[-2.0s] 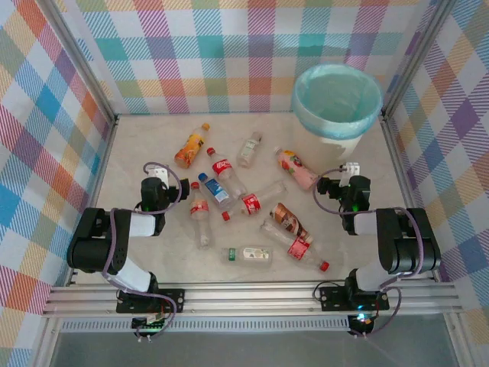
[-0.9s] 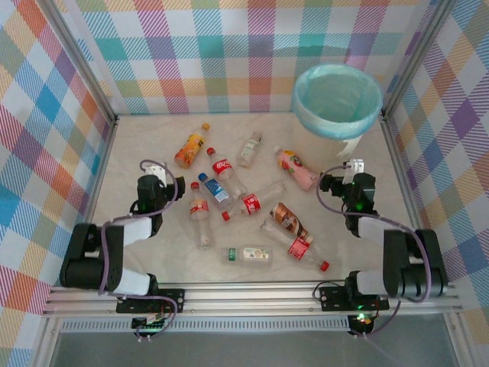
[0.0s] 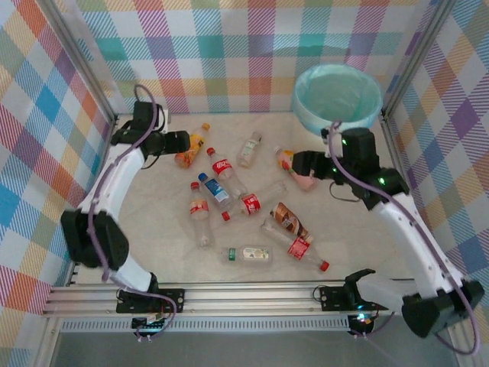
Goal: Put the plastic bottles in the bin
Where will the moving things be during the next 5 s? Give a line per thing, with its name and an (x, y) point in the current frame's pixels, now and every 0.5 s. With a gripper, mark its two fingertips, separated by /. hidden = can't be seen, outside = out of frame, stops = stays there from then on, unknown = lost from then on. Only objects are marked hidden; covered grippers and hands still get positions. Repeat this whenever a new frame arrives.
orange drink bottle: (192, 147) (192, 147) (197, 132) (202, 115) (208, 98) (244, 107) (248, 115) (260, 112) (295, 95) (335, 75) (323, 96)
robot's left gripper: (162, 145)/(184, 142) (172, 149)/(191, 149) (178, 157)/(194, 158) (182, 156)/(193, 157) (192, 119)/(204, 122) (231, 124)/(241, 133) (234, 130)/(243, 140) (235, 129)/(246, 141) (232, 109)/(250, 124) (228, 106)/(248, 121) (223, 108)/(244, 121)
robot's right gripper: (294, 160)/(313, 161) (263, 143)/(282, 142) (260, 140)/(279, 139) (259, 133)/(277, 132) (256, 89)/(273, 89) (261, 81)/(275, 85) (264, 86)/(274, 89) (269, 85)/(274, 86) (317, 62)/(324, 63) (344, 48)/(354, 47) (317, 76)/(325, 75)

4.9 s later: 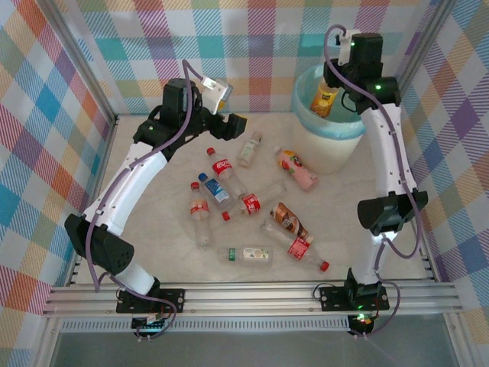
orange drink bottle: (326, 93) (314, 102) hidden hidden hidden hidden hidden hidden hidden hidden hidden
clear bottle with orange-red label: (200, 216) (200, 216) (200, 216) (200, 216) (200, 216) (200, 216) (200, 216) (200, 216) (203, 217) (198, 208) (189, 168)
robot's left gripper: (225, 105)/(245, 119) (222, 112)/(243, 125) (221, 118)/(242, 130) (221, 119)/(242, 131) (219, 121)/(239, 134) (212, 153)/(229, 173) (192, 188)/(215, 190) (192, 223)/(213, 219) (194, 229)/(213, 225) (195, 229)/(209, 226) (181, 188)/(195, 185)
robot's right gripper: (330, 66)/(338, 66) (306, 83)/(315, 81) (310, 93)/(318, 92) (310, 100)/(323, 100) (307, 99)/(323, 101) (298, 100)/(320, 103) (262, 139)/(282, 136) (255, 151)/(275, 148) (255, 152)/(275, 149) (255, 153)/(274, 150) (247, 132)/(266, 129)

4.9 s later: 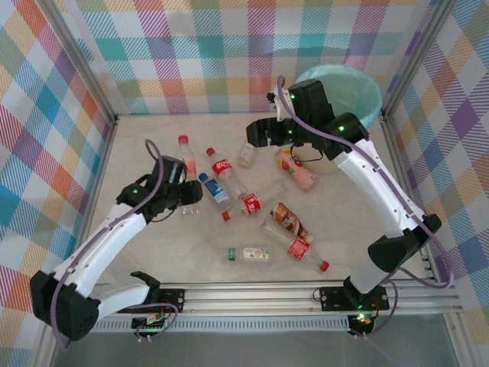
clear bottle with orange-red label: (187, 177) (195, 135) (213, 119) (226, 125) (229, 127) (237, 120) (243, 116) hidden hidden hidden hidden
robot's left gripper: (182, 192)/(196, 190) (186, 150)/(200, 156) (211, 135)/(223, 147) (220, 140)/(230, 153) (217, 139)/(228, 154) (204, 130)/(226, 154) (185, 127)/(213, 145) (180, 139)/(209, 149) (180, 143)/(210, 151) stops
robot's right gripper: (248, 134)/(267, 131) (237, 103)/(252, 96) (240, 87)/(250, 77) (236, 87)/(246, 77) (235, 86)/(239, 82) (239, 83)/(245, 78) (287, 47)/(298, 42) (301, 51)/(311, 46) (297, 69)/(306, 65) (301, 84)/(309, 80) (309, 94)/(317, 92)

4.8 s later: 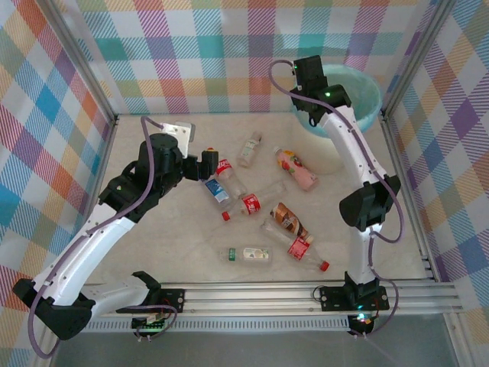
clear cola bottle with red label: (293, 244) (293, 244) (293, 244) (293, 244) (293, 244) (293, 244) (293, 244) (293, 244) (294, 244) (294, 229) (287, 187)
robot's left gripper: (182, 146)/(213, 152) (183, 149)/(214, 154) (188, 149)/(217, 155) (210, 169)/(232, 181) (256, 197)/(264, 221) (278, 209)/(269, 232) (280, 217)/(270, 236) (278, 224)/(270, 237) (276, 225)/(268, 240) (277, 217)/(271, 230) (257, 164)/(260, 181)
robot's right gripper: (305, 93)/(314, 90) (308, 95)/(324, 92) (307, 92)/(323, 89) (295, 128)/(311, 124) (304, 162)/(321, 159) (332, 170)/(352, 166) (327, 171)/(348, 166) (330, 172)/(352, 167) (331, 172)/(352, 167) (330, 162)/(351, 157) (313, 115)/(331, 111)

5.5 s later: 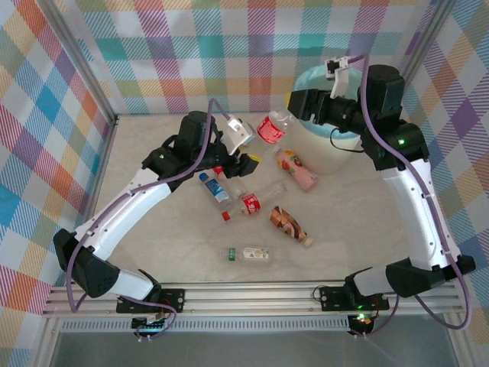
clear cola bottle with red label: (268, 132) (268, 125) (313, 67) (319, 83) hidden hidden hidden hidden (330, 122) stops
brown coffee bottle: (290, 226) (283, 234) (287, 230) (290, 226) (287, 229) stops
robot's left gripper: (251, 146)/(259, 159) (247, 141)/(260, 159) (238, 133)/(257, 154) (228, 135)/(249, 156) (224, 138)/(247, 156) (224, 139)/(247, 158) (223, 141)/(246, 158) (219, 156)/(241, 168) (237, 182)/(254, 193) (250, 187)/(264, 199) (251, 195)/(263, 206)
robot's right gripper: (287, 97)/(299, 96) (288, 93)/(292, 93) (323, 41)/(333, 39) (321, 50)/(330, 47) (321, 85)/(329, 83) (333, 97)/(349, 95) (334, 93)/(352, 92) (306, 111)/(324, 110) (301, 166)/(317, 164) (309, 175)/(328, 173) (308, 178)/(327, 176)

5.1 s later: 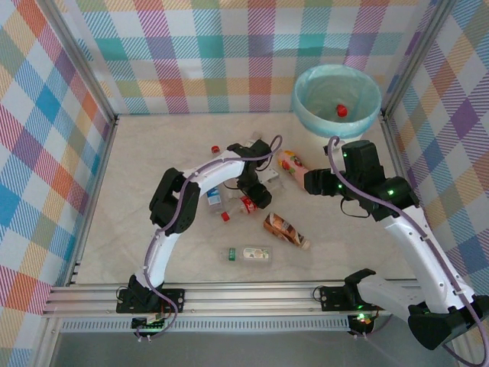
clear cola bottle with red label: (254, 200) (255, 195) (254, 180) (253, 164) (251, 149) (282, 121) (328, 78) (343, 81) hidden hidden hidden
robot's left gripper: (252, 194)/(263, 205) (255, 191)/(265, 200) (258, 153)/(269, 164) (254, 145)/(265, 157) (251, 141)/(263, 154) (247, 136)/(266, 153) (235, 127)/(258, 146) (231, 133)/(255, 150) (233, 135)/(257, 151) (233, 137)/(256, 153) (227, 136)/(251, 150)
robot's right gripper: (308, 178)/(327, 175) (309, 177)/(328, 174) (295, 137)/(314, 134) (266, 117)/(285, 119) (258, 122)/(273, 125) (268, 107)/(282, 108) (330, 51)/(351, 49) (333, 80)/(353, 77) (330, 104)/(351, 103) (331, 105)/(352, 107) (327, 101)/(348, 105)

